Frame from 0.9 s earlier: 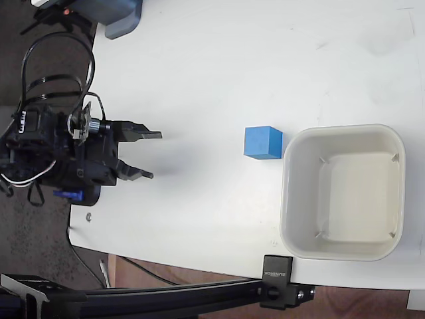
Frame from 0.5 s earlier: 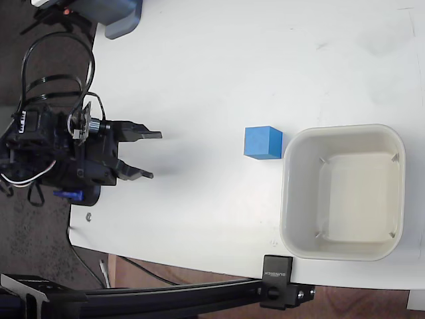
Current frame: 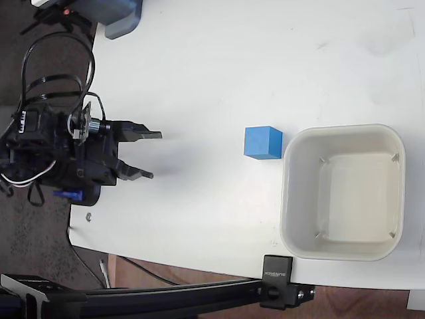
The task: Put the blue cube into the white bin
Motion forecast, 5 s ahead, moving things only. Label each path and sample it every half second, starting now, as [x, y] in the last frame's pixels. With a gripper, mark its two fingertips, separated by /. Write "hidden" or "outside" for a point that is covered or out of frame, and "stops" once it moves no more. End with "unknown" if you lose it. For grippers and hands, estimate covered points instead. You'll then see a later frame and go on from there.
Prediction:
blue cube: [263, 143] [263, 143] [263, 143] [263, 143] [263, 143] [263, 143] [263, 143] [263, 143] [274, 150] [287, 158] [301, 166]
black robot gripper: [161, 135]/[153, 175] [161, 135]/[153, 175] [161, 140]/[151, 181] [159, 140]/[145, 183] [196, 130]/[183, 175] [234, 120]/[221, 167] [258, 115]/[247, 161] [269, 120]/[259, 164] [282, 128]/[274, 172] [297, 137]/[291, 181] [311, 146]/[308, 189]

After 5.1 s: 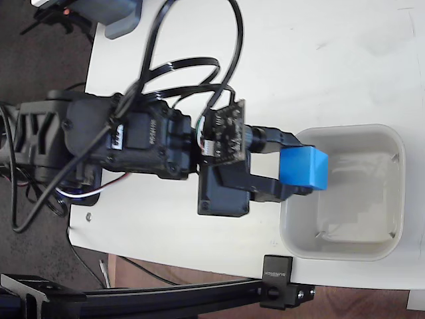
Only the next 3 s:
blue cube: [303, 168] [334, 184] [371, 181] [379, 180] stops
black robot gripper: [314, 148]/[311, 191] [346, 164]/[344, 206] [331, 173]/[320, 225] [217, 134]/[199, 184] [157, 138]/[142, 179] [161, 144]/[147, 183] [161, 144]/[147, 183]

